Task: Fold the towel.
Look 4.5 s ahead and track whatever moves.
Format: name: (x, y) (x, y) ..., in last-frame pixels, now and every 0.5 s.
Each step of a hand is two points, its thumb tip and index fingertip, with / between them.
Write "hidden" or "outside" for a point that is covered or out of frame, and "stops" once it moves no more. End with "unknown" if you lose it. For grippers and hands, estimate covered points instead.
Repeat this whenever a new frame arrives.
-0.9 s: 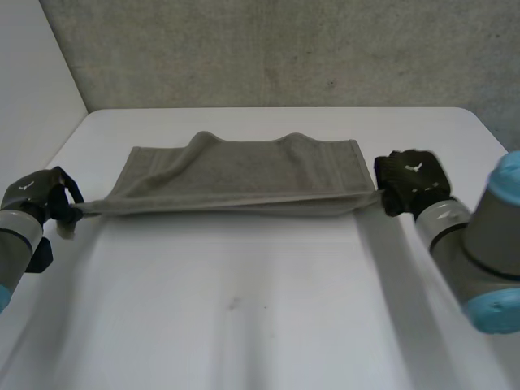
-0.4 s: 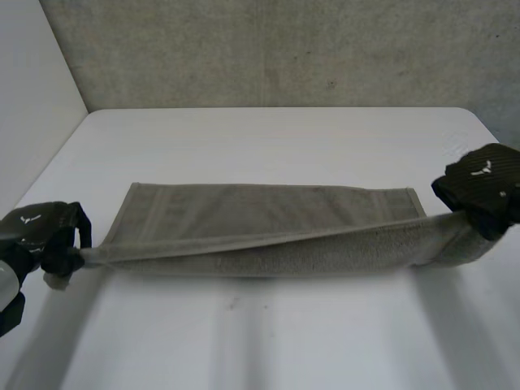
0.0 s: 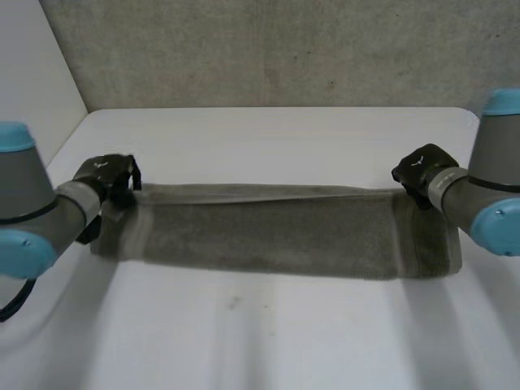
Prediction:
gray towel: (279, 230) (279, 227) (279, 227) (332, 236) (291, 223) (279, 241) (287, 245) (287, 245) (272, 233) (266, 253)
left black robot hand: (132, 202)/(138, 189) (142, 223)/(149, 166) (146, 231)/(150, 153) (146, 230)/(148, 148) (146, 231)/(148, 149) (149, 236)/(153, 154) (160, 232)/(164, 147) (162, 236)/(167, 150) (162, 219)/(167, 130) (206, 205)/(213, 115)
right black robot hand: (419, 201)/(405, 188) (432, 197)/(414, 142) (433, 263)/(416, 225) outside (284, 246)/(264, 216) (377, 284)/(354, 227) (310, 236)/(276, 190) (369, 305)/(349, 260) (232, 283)/(215, 258) (291, 250)/(254, 171)

